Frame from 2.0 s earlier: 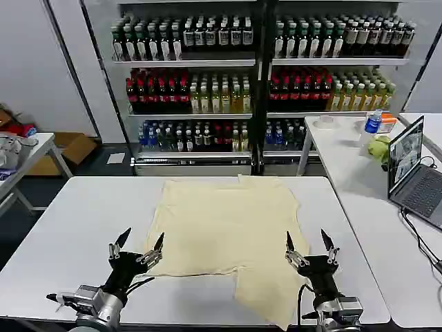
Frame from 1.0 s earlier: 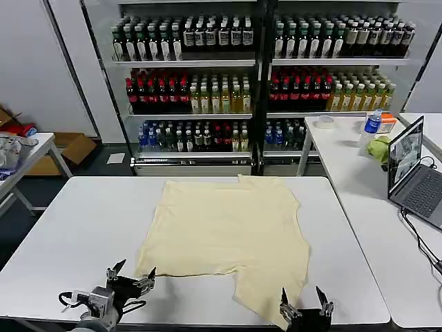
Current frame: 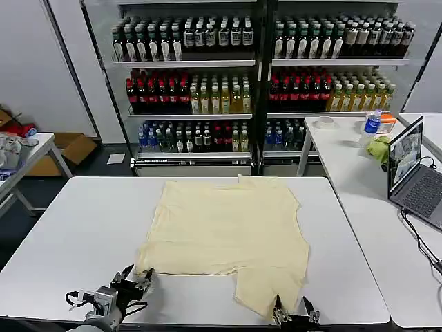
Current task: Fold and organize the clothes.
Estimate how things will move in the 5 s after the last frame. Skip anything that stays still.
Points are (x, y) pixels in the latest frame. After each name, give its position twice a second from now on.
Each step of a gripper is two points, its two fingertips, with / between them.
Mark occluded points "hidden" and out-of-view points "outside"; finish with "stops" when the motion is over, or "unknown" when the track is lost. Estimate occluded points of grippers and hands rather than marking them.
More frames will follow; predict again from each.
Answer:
pale yellow T-shirt: (230, 236) (229, 238) (229, 239) (229, 239) (228, 233) (227, 229) (226, 226) stops
robot's left gripper: (143, 270)/(143, 270) (143, 273)/(143, 273) (142, 271)/(142, 271) (137, 266)/(137, 266) (138, 257)/(138, 257) (136, 252)/(136, 252) (139, 247)/(139, 247) (143, 238)/(143, 238) (134, 233)/(156, 239) (127, 238)/(151, 244) (130, 247)/(153, 252)
robot's right gripper: (288, 300)/(288, 300) (283, 301)/(283, 301) (291, 296)/(291, 296) (303, 286)/(303, 286) (305, 264)/(305, 264) (298, 245)/(298, 245) (290, 231)/(290, 231) (286, 227)/(286, 227) (271, 231)/(294, 227) (273, 232)/(296, 228) (286, 246)/(310, 245)

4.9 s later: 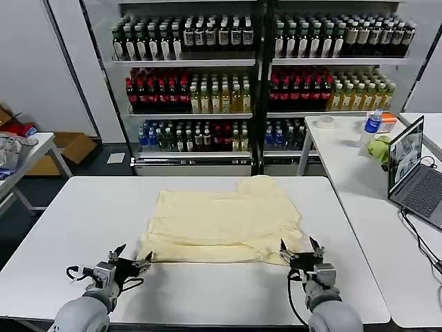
pale yellow T-shirt: (226, 225) (226, 225) (227, 226) (229, 231) (229, 243) (228, 254) (227, 259) stops
robot's left gripper: (129, 245)/(152, 251) (142, 251)/(145, 251) (146, 255)/(147, 255) (146, 259)/(146, 259) (143, 270)/(143, 270) (137, 289)/(138, 289) (119, 281)/(146, 289) (122, 251)/(147, 256) (137, 224)/(160, 229) (149, 212)/(170, 216) (150, 213)/(170, 217)
robot's right gripper: (285, 244)/(309, 242) (287, 253)/(302, 253) (294, 259)/(294, 259) (298, 265)/(298, 265) (304, 277)/(304, 277) (298, 289)/(313, 287) (301, 276)/(329, 272) (290, 239)/(316, 236) (280, 208)/(302, 206) (277, 198)/(297, 198) (268, 193)/(287, 193)

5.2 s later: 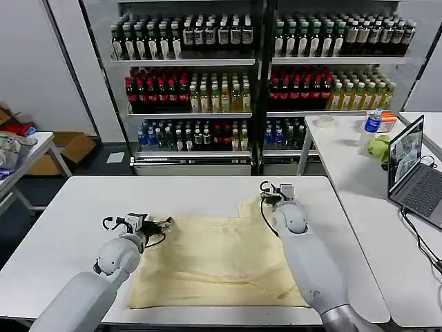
pale yellow T-shirt: (224, 259) (222, 259) (216, 258) (218, 257) (219, 259) (221, 266) (222, 272) stops
robot's left gripper: (158, 216)/(162, 217) (161, 221)/(161, 221) (160, 220)/(160, 220) (156, 212)/(156, 212) (152, 216)/(152, 216) (151, 230)/(152, 230) (151, 247)/(151, 247) (147, 258)/(154, 259) (133, 256)/(157, 260) (125, 260)/(150, 260) (141, 272)/(141, 272)
robot's right gripper: (267, 195)/(279, 195) (268, 199)/(268, 199) (266, 196)/(266, 196) (271, 185)/(271, 185) (283, 190)/(283, 190) (291, 212)/(291, 212) (299, 232)/(299, 232) (297, 245)/(297, 245) (281, 251)/(306, 249) (287, 253)/(313, 251) (289, 255)/(316, 253)

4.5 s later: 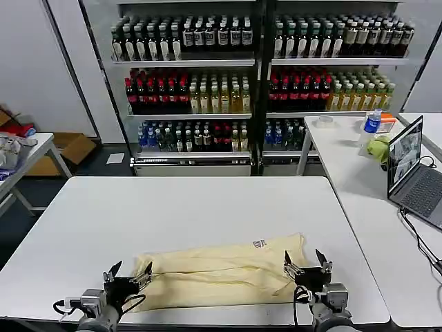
pale yellow T-shirt: (222, 275) (223, 275) (224, 275) (217, 274) (205, 271) (193, 269) (193, 268) (200, 268) stops
robot's left gripper: (125, 260)/(150, 260) (141, 272)/(141, 272) (147, 276)/(147, 276) (130, 265)/(131, 265) (85, 244)/(85, 244) (121, 233)/(121, 233) (167, 233)/(167, 233) (202, 238)/(203, 237) (213, 245)/(228, 234) (195, 247)/(212, 238) (146, 249)/(166, 242)
robot's right gripper: (287, 253)/(313, 251) (289, 255)/(316, 253) (291, 254)/(318, 252) (294, 252)/(321, 250) (296, 249)/(324, 248) (299, 251)/(326, 250) (301, 249)/(328, 248) (301, 247)/(329, 246) (302, 244)/(329, 242) (298, 244)/(325, 242) (299, 246)/(326, 245)

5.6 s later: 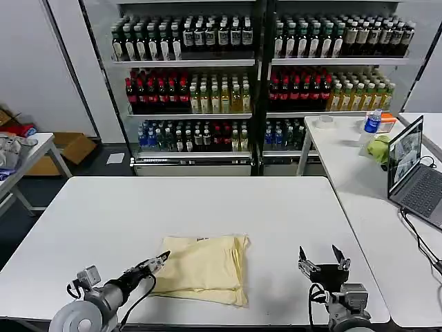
pale yellow T-shirt: (202, 269) (202, 269) (205, 269) (199, 267) (162, 257) (110, 243) (112, 238) (148, 239) (185, 241) (201, 242) (202, 243)
robot's left gripper: (150, 259)/(167, 251) (162, 257)/(178, 249) (177, 254)/(177, 254) (174, 250)/(175, 250) (129, 235)/(129, 235) (63, 200)/(64, 200) (120, 224)/(120, 224) (176, 244)/(176, 244) (221, 233)/(222, 233) (231, 224)/(252, 220) (176, 213)/(197, 208)
robot's right gripper: (301, 248)/(329, 247) (304, 249)/(331, 248) (306, 250)/(334, 248) (306, 248)/(334, 247) (303, 243)/(331, 241) (303, 239)/(331, 238) (303, 242)/(331, 241) (312, 244)/(340, 245) (315, 242)/(344, 243) (312, 237)/(341, 237) (289, 232)/(315, 233)

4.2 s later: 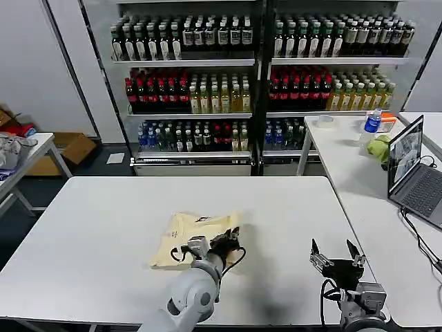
robot's left gripper: (223, 230)/(245, 227) (223, 218)/(243, 213) (144, 216)/(167, 210) (116, 225)/(141, 219) (109, 227)/(135, 221) (109, 227)/(134, 221) (112, 224)/(138, 219) (113, 223)/(139, 218) (114, 226)/(141, 222) (111, 229)/(138, 225) (111, 230)/(138, 226)
robot's right gripper: (314, 241)/(343, 242) (307, 234)/(336, 234) (269, 230)/(292, 232) (240, 219)/(251, 223) (232, 215)/(232, 215) (231, 208)/(231, 208) (231, 202)/(250, 206) (261, 203)/(283, 203) (279, 222)/(305, 220) (277, 242)/(303, 240) (276, 244)/(303, 243)

